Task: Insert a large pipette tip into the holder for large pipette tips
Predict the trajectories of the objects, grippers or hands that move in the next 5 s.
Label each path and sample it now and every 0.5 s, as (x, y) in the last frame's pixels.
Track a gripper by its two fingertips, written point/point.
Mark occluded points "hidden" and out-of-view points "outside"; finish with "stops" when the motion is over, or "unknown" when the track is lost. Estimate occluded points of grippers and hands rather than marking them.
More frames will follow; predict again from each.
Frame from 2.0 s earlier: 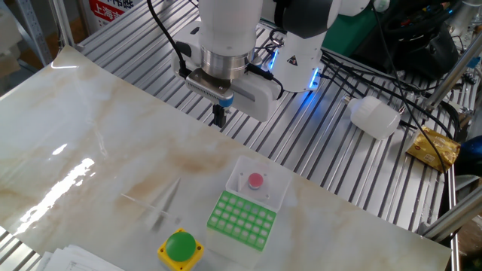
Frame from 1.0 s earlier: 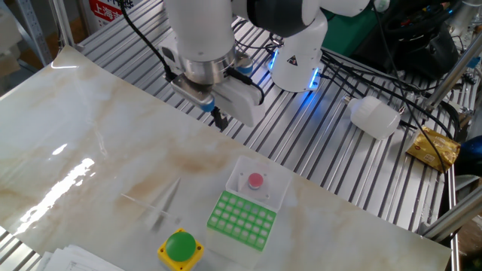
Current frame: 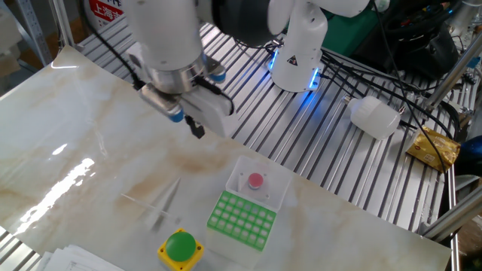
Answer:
gripper: (198, 134)/(198, 134) (188, 139)/(188, 139) (185, 138)/(185, 138) (186, 137)/(186, 137) (186, 135)/(186, 135) (184, 139)/(184, 139) (179, 151)/(179, 151) (173, 158)/(173, 158) (168, 169)/(168, 169) (163, 180)/(163, 180) (158, 189)/(158, 189)

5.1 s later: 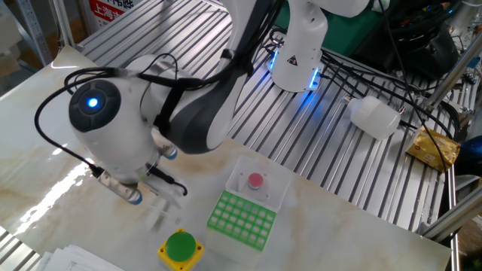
gripper: (157, 190)/(157, 190) (152, 198)/(152, 198) (151, 200)/(151, 200) (151, 199)/(151, 199) (153, 197)/(153, 197) (153, 198)/(153, 198) (154, 207)/(154, 207) (151, 211)/(151, 211) (150, 215)/(150, 215) stops

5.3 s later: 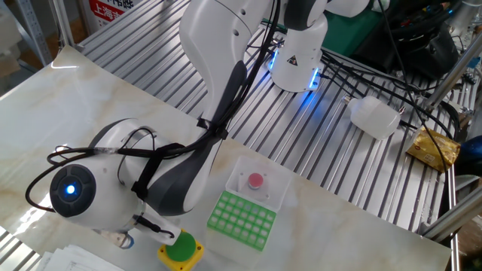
gripper: (150, 217)/(150, 217) (150, 217)/(150, 217) (150, 217)/(150, 217) (136, 212)/(165, 229) stops

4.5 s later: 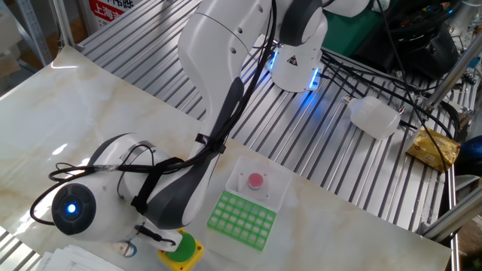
large clear pipette tip: hidden hidden hidden hidden hidden (163, 185) (163, 182) (165, 178) (167, 176) stops
gripper: (138, 214)/(167, 231) (138, 214)/(167, 231) (151, 221)/(154, 222) (147, 215)/(150, 216) (146, 211)/(148, 213) (142, 202)/(144, 205) (140, 197)/(142, 199) (140, 191)/(141, 194) (138, 180)/(139, 183) (138, 173)/(138, 177) (139, 170)/(139, 174)

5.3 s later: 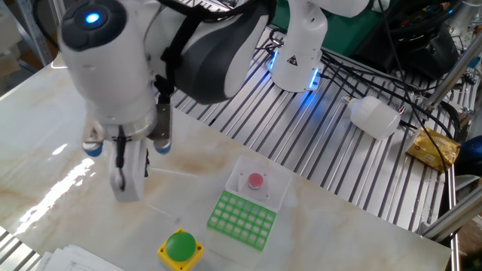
large clear pipette tip: (169, 172) (175, 175) (179, 185) (183, 193) (185, 195) (188, 197) (191, 198) (194, 199) stops
gripper: (143, 169)/(143, 172) (148, 170)/(148, 173) (154, 183)/(154, 186) (157, 193)/(158, 197) (160, 197)/(160, 201) (159, 198)/(159, 202) (164, 197)/(164, 200) (165, 196)/(165, 200) (169, 195)/(169, 199) stops

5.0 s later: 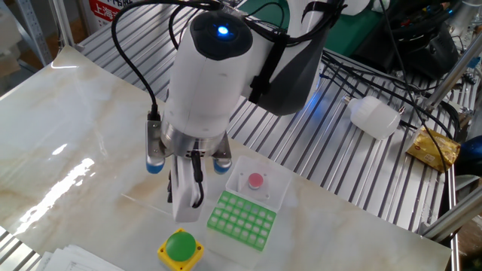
large clear pipette tip: (197, 202) (200, 200) (203, 198) (205, 196) (207, 195) (209, 194) (210, 193) stops
gripper: (172, 194)/(172, 198) (175, 192)/(176, 195) (176, 188)/(176, 191) (177, 187)/(178, 191) (182, 186)/(182, 189) (182, 186)/(182, 189) (184, 186)/(184, 189) stops

